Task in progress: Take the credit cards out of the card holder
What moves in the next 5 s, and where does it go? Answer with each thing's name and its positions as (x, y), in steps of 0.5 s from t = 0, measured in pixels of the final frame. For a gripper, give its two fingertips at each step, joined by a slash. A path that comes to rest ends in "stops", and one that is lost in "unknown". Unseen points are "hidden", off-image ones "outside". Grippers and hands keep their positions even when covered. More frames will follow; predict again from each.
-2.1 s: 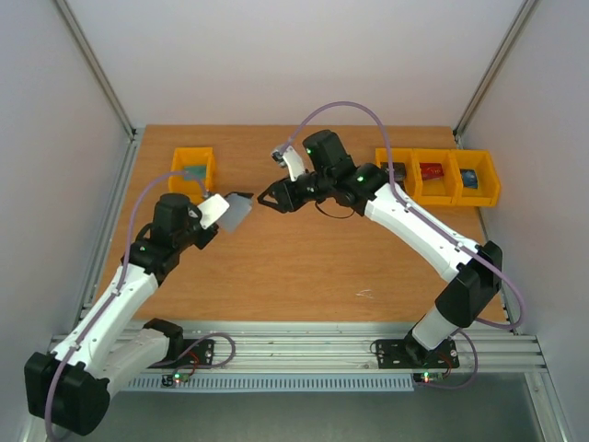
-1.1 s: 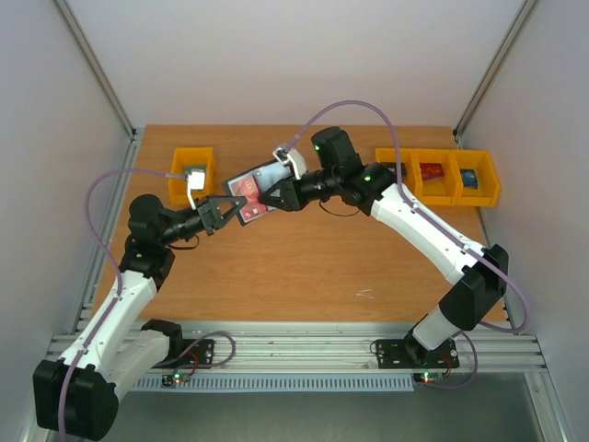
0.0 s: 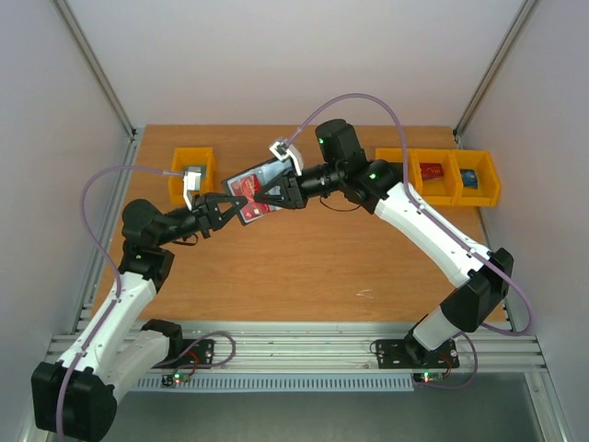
black card holder with clear sleeves: (260, 190) (262, 190) (263, 192) (263, 194) (261, 195) (254, 194) (249, 199) (245, 195) stops
red credit card: (251, 197) (253, 198) (262, 195) (276, 191) (302, 181) (387, 149) (438, 171) (434, 172) stops
robot's left gripper: (248, 198)/(248, 199) (248, 199)/(249, 201) (251, 203)/(252, 207) (252, 207)/(252, 208) (253, 207)/(253, 208) (245, 206)/(246, 206) (239, 208)/(240, 209) (239, 203)/(239, 203) stops
robot's right gripper: (254, 199)/(254, 195) (254, 198)/(254, 198) (261, 199)/(261, 199) (267, 199)/(267, 199) (293, 186)/(293, 186) (402, 146)/(402, 146) (457, 161)/(457, 161) (449, 160)/(449, 160) (433, 158)/(433, 158) (430, 162)/(430, 162) (435, 157)/(438, 165)

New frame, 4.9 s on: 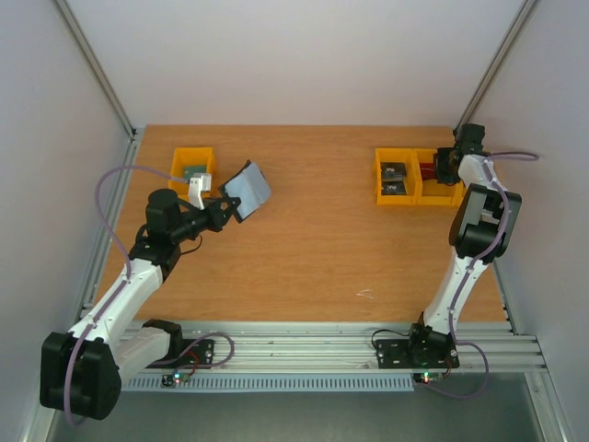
black card holder with clear sleeves: (245, 191) (245, 191) (245, 190) (245, 189) (245, 189) (245, 189) (258, 197) (269, 204) (263, 206) (264, 203) (267, 198)
robot's left gripper: (238, 199)/(239, 199) (238, 199)/(239, 199) (238, 198)/(239, 198) (238, 198)/(239, 198) (238, 198)/(239, 198) (238, 198)/(239, 198) (246, 203)/(246, 203) (250, 221)/(250, 223) (248, 215)/(248, 216) (245, 211)/(246, 213) (234, 202)/(246, 212)
robot's right gripper: (434, 158)/(437, 166) (433, 155)/(439, 167) (434, 159)/(441, 168) (432, 181)/(435, 183) (430, 176)/(432, 178) (428, 174)/(432, 176) (438, 154)/(445, 157) (336, 138)/(342, 125) (299, 224)/(296, 198) (283, 224)/(285, 203) (281, 206)/(281, 205)

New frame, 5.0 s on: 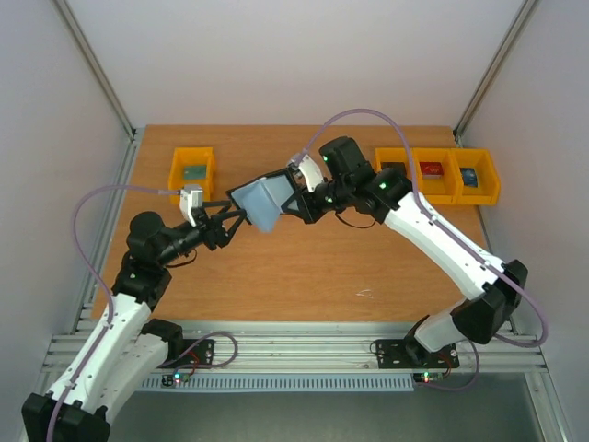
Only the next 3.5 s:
black card holder with clear sleeves: (267, 197) (310, 242) (315, 246) stops
robot's left gripper: (231, 202)/(246, 212) (198, 222)/(226, 219) (188, 226)/(217, 220) (161, 218)/(196, 214) (165, 229)/(200, 229) (164, 216)/(198, 213) (177, 203)/(209, 204) (177, 200)/(209, 201)
robot's right gripper: (282, 205)/(282, 205) (312, 245)/(312, 245) (343, 221)/(371, 224) (396, 201)/(432, 198) (395, 210)/(429, 205) (385, 207)/(416, 199) stops

